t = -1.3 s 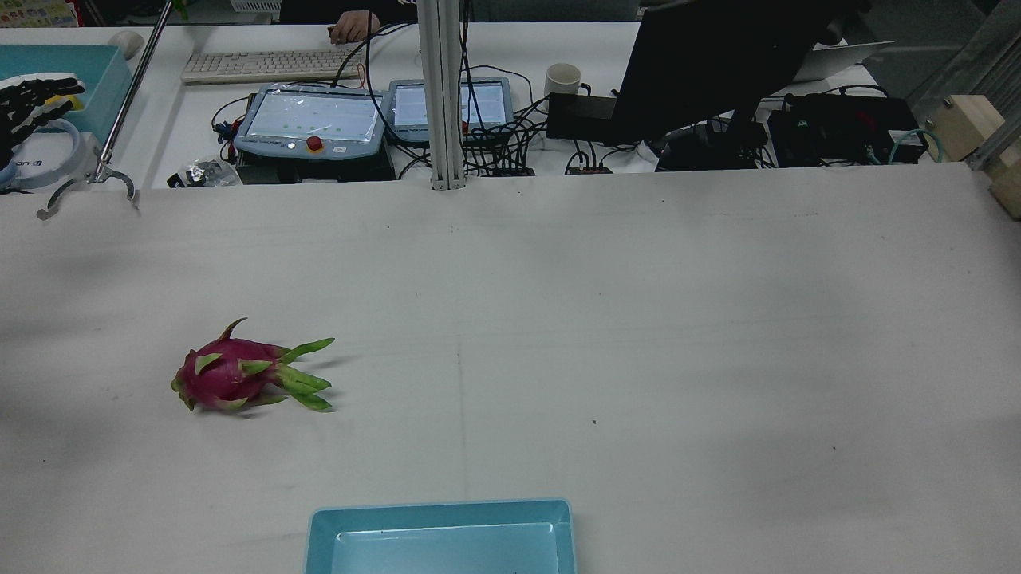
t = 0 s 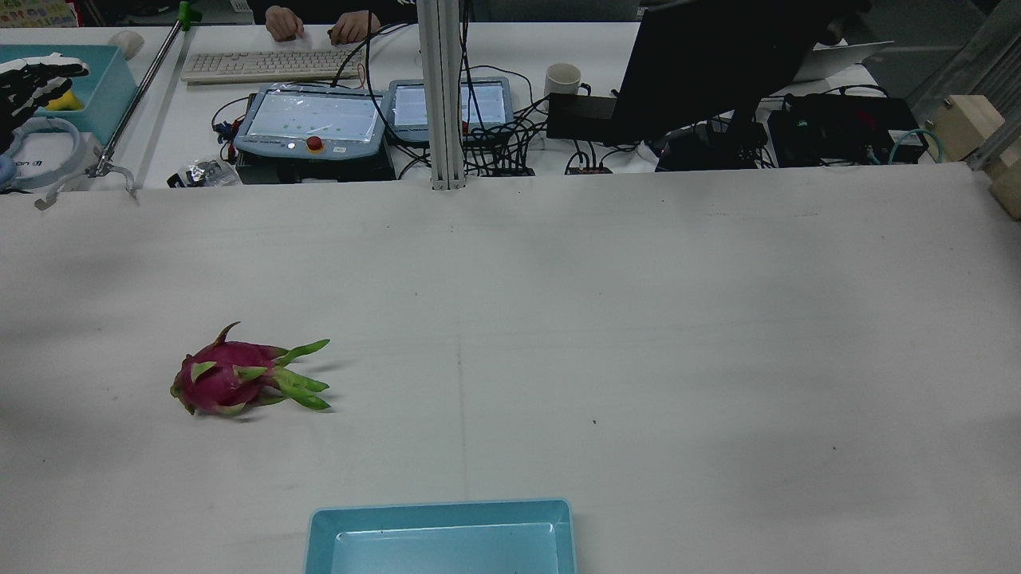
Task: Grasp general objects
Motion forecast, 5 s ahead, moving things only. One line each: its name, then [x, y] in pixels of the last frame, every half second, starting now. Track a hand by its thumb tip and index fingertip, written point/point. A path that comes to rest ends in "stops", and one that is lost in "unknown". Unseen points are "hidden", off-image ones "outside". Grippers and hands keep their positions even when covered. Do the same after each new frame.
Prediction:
pink dragon fruit: [241, 376] [241, 376] [241, 376] [241, 376] [241, 376] [241, 376] [241, 376] [241, 381] [319, 424] [418, 477] [503, 526]
white five-fingered robot hand: [70, 84]/[88, 70] [30, 110]/[95, 97] [114, 326]/[186, 192] [143, 367]/[214, 230] [168, 396]/[238, 265] [192, 424]/[263, 299] [198, 429]/[247, 324] [194, 434]/[235, 331] [268, 475]/[315, 367] [364, 526]/[420, 412] [443, 572]/[510, 451]

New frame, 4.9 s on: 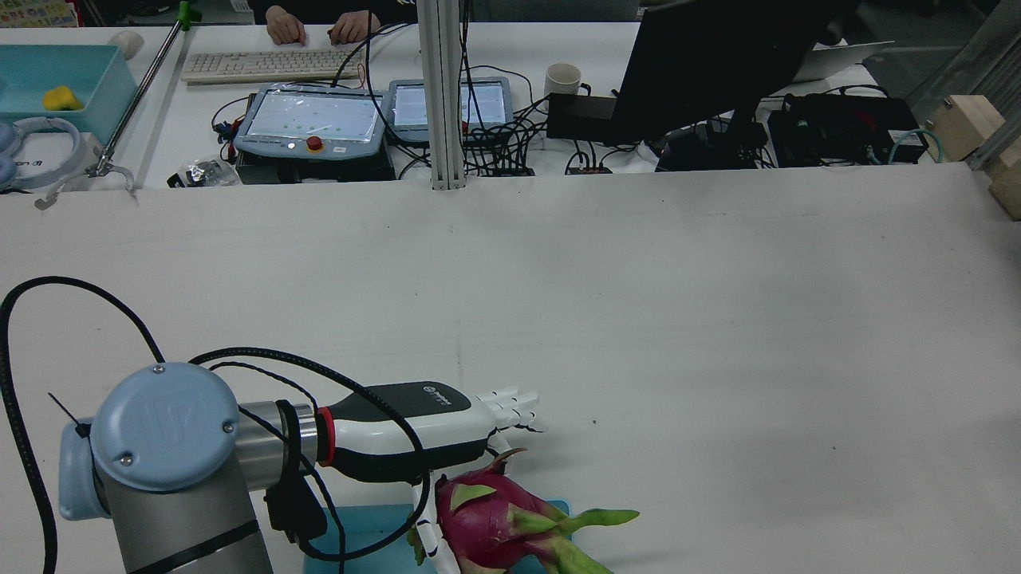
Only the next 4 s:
pink dragon fruit: [507, 525] [463, 540] [418, 556] [381, 569] stops
white five-fingered robot hand: [450, 572]/[514, 453] [383, 564]/[476, 440] [316, 556]/[437, 426] [251, 546]/[400, 412] [265, 452]/[400, 328] [232, 267]/[338, 153] [108, 137]/[218, 37] [21, 98]/[132, 19] [1, 78]/[91, 32]
human hand on the left: [306, 37]/[298, 43] [306, 37]/[298, 43] [306, 37]/[298, 43] [306, 37]/[298, 43] [306, 37]/[298, 43] [306, 37]/[298, 43] [306, 37]/[298, 43] [306, 37]/[298, 43] [284, 18]/[277, 23]

